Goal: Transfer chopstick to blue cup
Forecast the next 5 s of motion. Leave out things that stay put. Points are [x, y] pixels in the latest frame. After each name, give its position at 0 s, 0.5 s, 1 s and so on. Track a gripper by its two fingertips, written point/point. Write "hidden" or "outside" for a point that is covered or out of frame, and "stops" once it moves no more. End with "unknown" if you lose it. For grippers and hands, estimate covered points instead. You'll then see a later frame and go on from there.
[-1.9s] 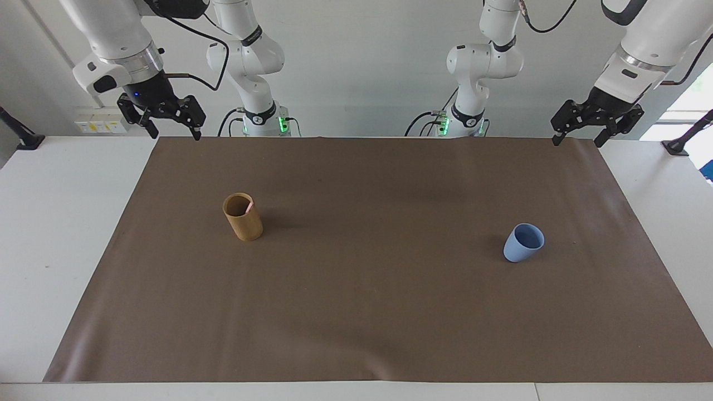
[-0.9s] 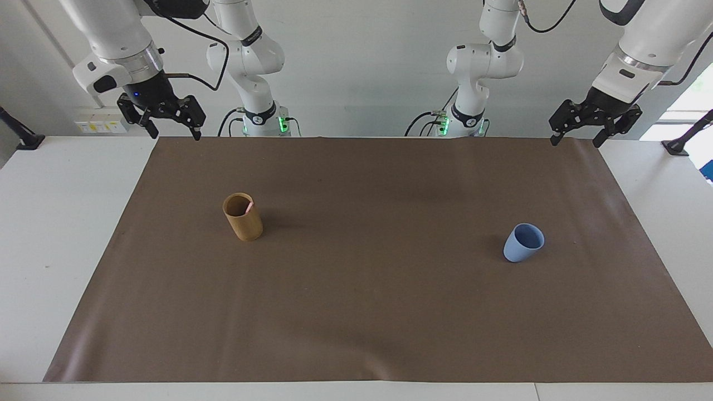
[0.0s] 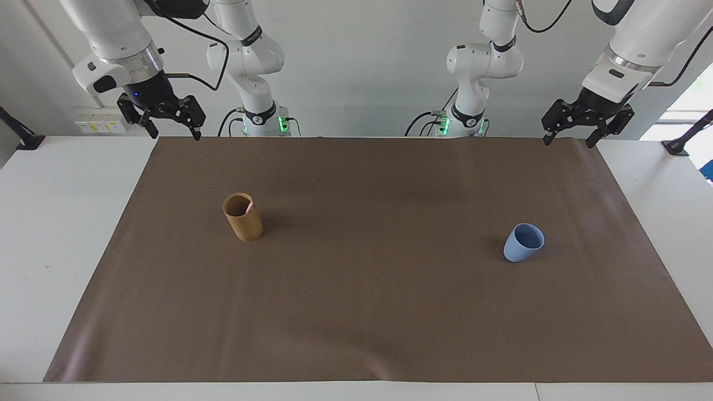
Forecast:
blue cup: [522, 243] [522, 243] [522, 243] [522, 243] [522, 243] [522, 243] [522, 243] [522, 243] [522, 243] [520, 240] [474, 229]
robot's left gripper: [549, 142]/[590, 144] [549, 142]/[589, 144] [549, 142]/[589, 144] [551, 146]/[591, 148] [546, 168]/[584, 170] [539, 196]/[575, 197] [538, 228]/[572, 229] [529, 237]/[556, 238] [524, 237]/[544, 238] [535, 238]/[536, 238] [491, 228]/[492, 228]
robot's right gripper: [156, 135]/[196, 137] [156, 135]/[196, 137] [156, 135]/[196, 137] [159, 136]/[199, 138] [167, 157]/[207, 148] [186, 181]/[223, 167] [215, 208]/[249, 191] [225, 218]/[258, 201] [231, 219]/[262, 202] [244, 217]/[257, 210] [248, 215]/[251, 213]

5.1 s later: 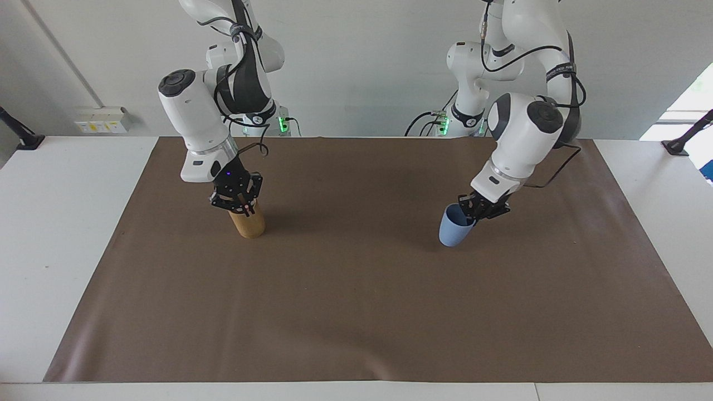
pink chopstick: [248, 213] [241, 200] [224, 178] [225, 164] [250, 158] [290, 161] [338, 176] [368, 189] [367, 196] [368, 213] [368, 214]
blue cup: [457, 225] [404, 212] [373, 205] [367, 210] stops
robot's left gripper: [471, 224]/[473, 225] [411, 208]/[412, 208] [382, 202]/[384, 202] [378, 207]/[379, 207] [369, 204]/[391, 205] [420, 188]/[453, 189] [459, 185]/[495, 186] [544, 158]/[585, 159] [565, 135]/[604, 135] [559, 128]/[599, 129] [562, 128]/[601, 128]
robot's right gripper: [248, 214]/[251, 213] [241, 204]/[244, 203] [224, 180]/[227, 178] [220, 170]/[224, 168] [246, 165]/[250, 163] [286, 166]/[290, 165] [337, 180]/[340, 179] [371, 194]/[375, 193] [368, 197]/[371, 196] [361, 199]/[382, 193] [325, 201]/[361, 194]

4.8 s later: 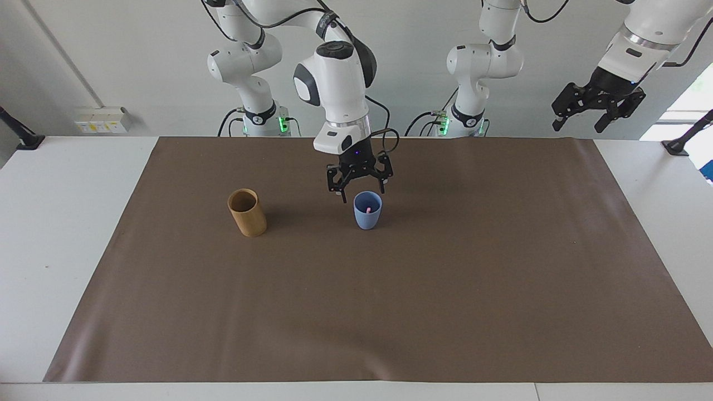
robot's right gripper: [347, 201]/[381, 192] [288, 190]/[327, 187] [236, 160]/[274, 162] [183, 145]/[221, 148] [156, 131]/[193, 135] stops

